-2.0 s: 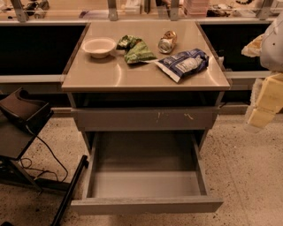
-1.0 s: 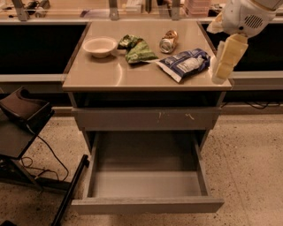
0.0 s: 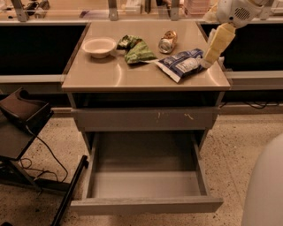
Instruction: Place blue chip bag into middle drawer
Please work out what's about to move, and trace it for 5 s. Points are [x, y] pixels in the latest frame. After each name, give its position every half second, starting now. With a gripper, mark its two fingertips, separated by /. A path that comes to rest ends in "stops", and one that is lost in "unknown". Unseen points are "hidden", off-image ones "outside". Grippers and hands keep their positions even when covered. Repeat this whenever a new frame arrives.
robot gripper: [204, 67]/[204, 19] [196, 63]/[200, 17] [189, 59]/[197, 16] [183, 59]/[192, 20] [180, 66]/[186, 32] [178, 72]/[183, 41] [177, 75]/[181, 46] [175, 76]/[180, 50] [175, 73]/[178, 54] [176, 69]/[176, 58] [178, 66]/[177, 60]

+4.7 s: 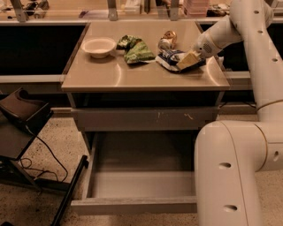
blue chip bag: [180, 61] [180, 60] [180, 60] [184, 53] [198, 44] [206, 50] [199, 79] [199, 80] [196, 94] [188, 109] [179, 118]
robot gripper: [177, 68]/[176, 60] [178, 66]/[177, 60] [178, 65]/[177, 60] [183, 55]/[182, 50] [200, 46]/[198, 40] [210, 53]/[208, 46] [204, 81]/[202, 74] [204, 83]/[202, 75] [200, 98]/[199, 91] [192, 115]/[191, 108] [183, 124]/[183, 117]

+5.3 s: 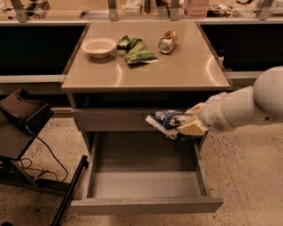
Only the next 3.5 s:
blue chip bag: [173, 124] [171, 133] [168, 142] [165, 151] [162, 160] [161, 169] [161, 172] [160, 173]
robot gripper: [178, 130]/[177, 123] [173, 138]/[173, 132] [169, 146]/[169, 141] [165, 155]/[165, 150] [162, 163]/[162, 159] [160, 171]/[160, 167] [159, 174]/[160, 169] [159, 175]/[160, 170]

